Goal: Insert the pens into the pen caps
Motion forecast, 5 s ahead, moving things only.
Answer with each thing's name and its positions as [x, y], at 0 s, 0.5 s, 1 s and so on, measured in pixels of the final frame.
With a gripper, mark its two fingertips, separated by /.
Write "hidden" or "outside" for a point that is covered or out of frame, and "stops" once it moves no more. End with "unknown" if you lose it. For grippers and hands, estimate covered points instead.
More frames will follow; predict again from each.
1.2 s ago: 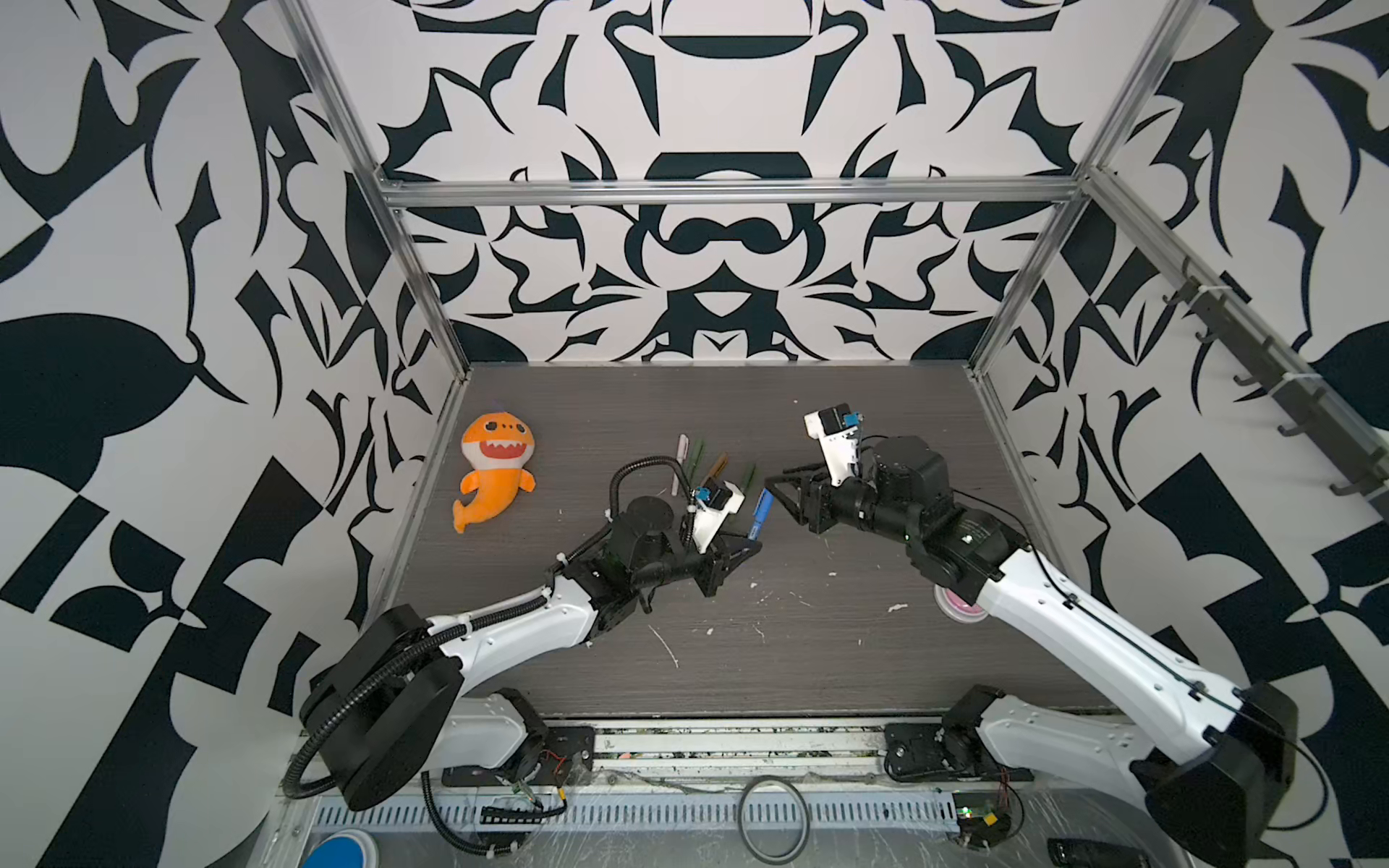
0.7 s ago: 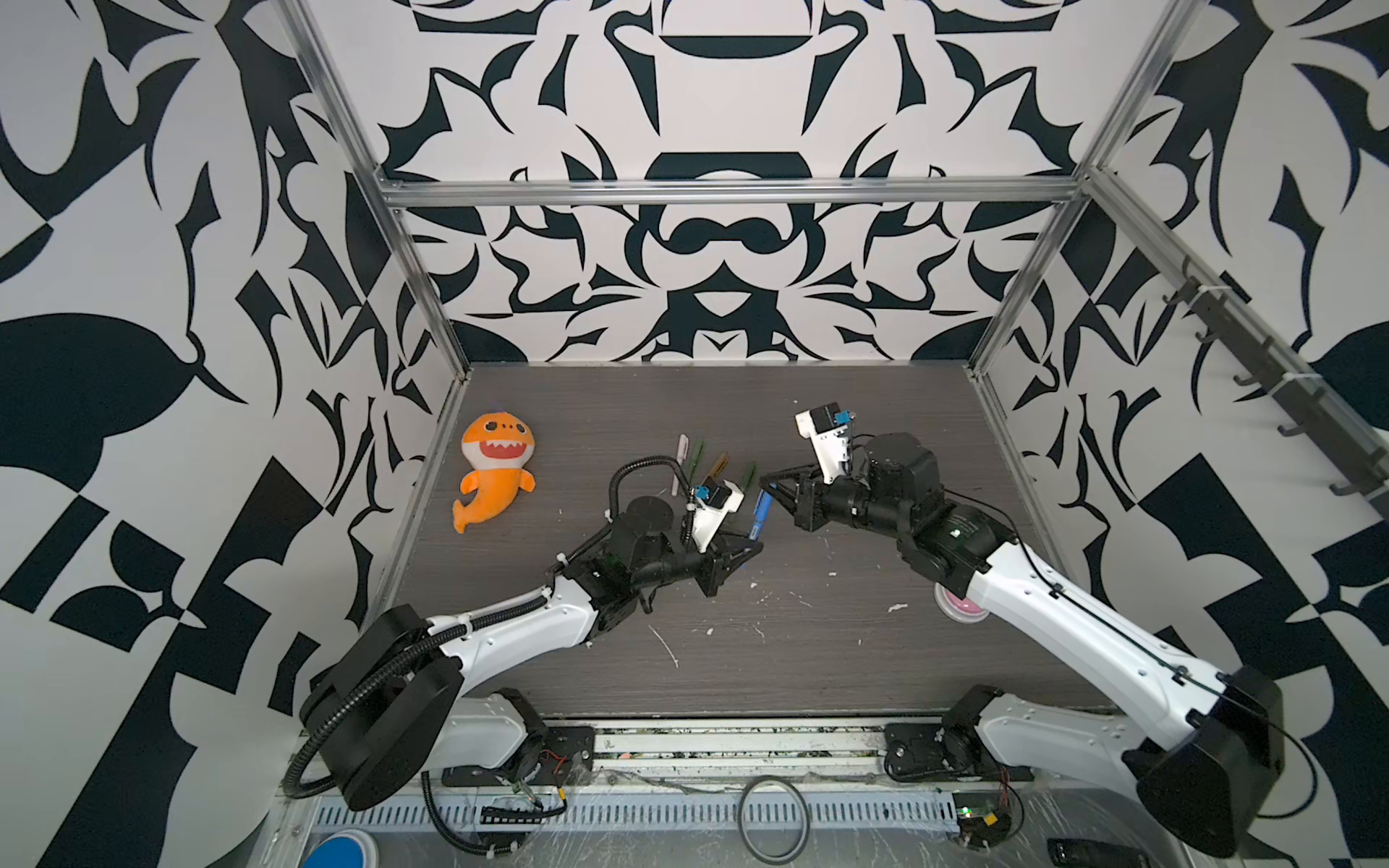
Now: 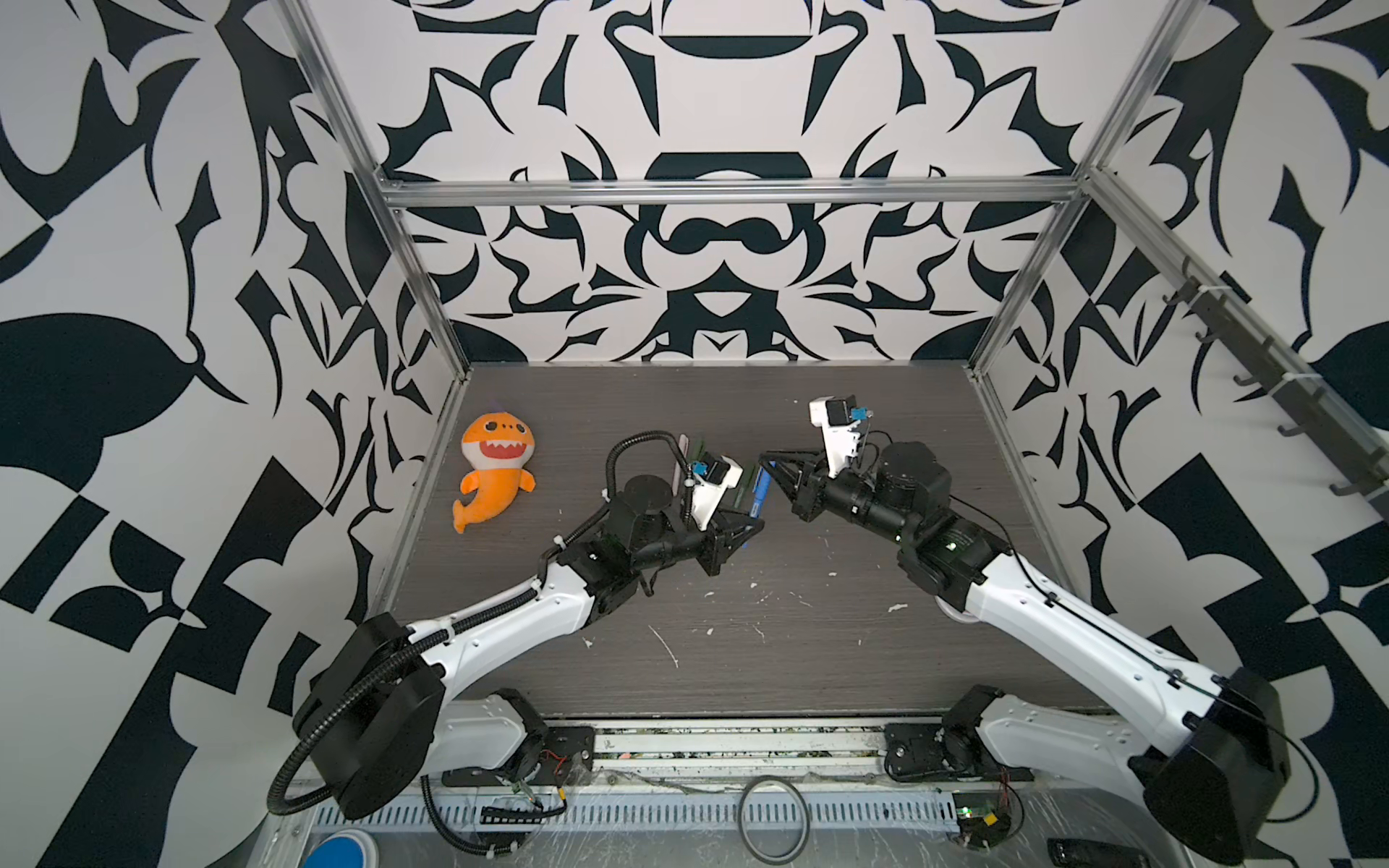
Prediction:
blue pen: [760, 493] [752, 488] [745, 484] [738, 480] [718, 461] [718, 467] [728, 468] [734, 470] [736, 478] stops
robot's left gripper: [757, 515]/[761, 519] [752, 515]/[756, 519] [742, 508]/[747, 512] [738, 501]/[742, 504] [718, 497]/[722, 500] [718, 488]/[723, 489] [725, 498]/[730, 499] [724, 493]/[729, 494] [719, 492]/[730, 494] [680, 439]/[721, 452] [577, 501]/[637, 513]
robot's right gripper: [759, 463]/[763, 461] [753, 469]/[757, 467] [744, 465]/[748, 463] [736, 450]/[740, 448] [725, 481]/[739, 475] [812, 499]/[828, 497] [838, 515]/[856, 514] [839, 518]/[857, 518] [841, 522]/[859, 521] [836, 504]/[883, 499] [850, 486]/[910, 481]

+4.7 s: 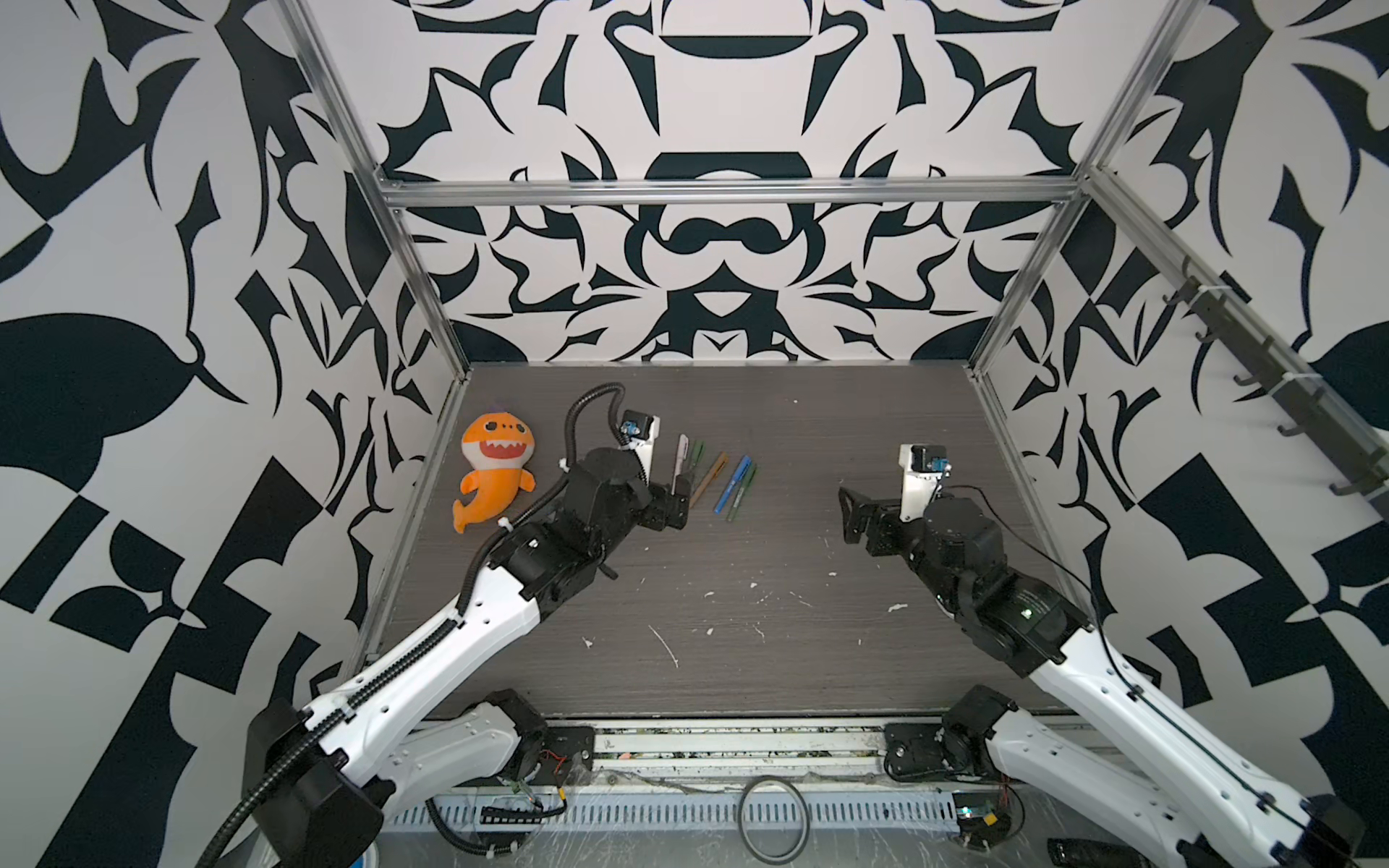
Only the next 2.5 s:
robot's left gripper: [631, 458]/[691, 475] [532, 509]/[591, 512] [525, 508]/[579, 506] [523, 493]/[576, 490] stops
robot's right gripper: [842, 490]/[900, 488] [856, 478]/[916, 469] [877, 508]/[932, 495] [883, 508]/[938, 501] [871, 517]/[922, 515] [875, 499]/[927, 499]

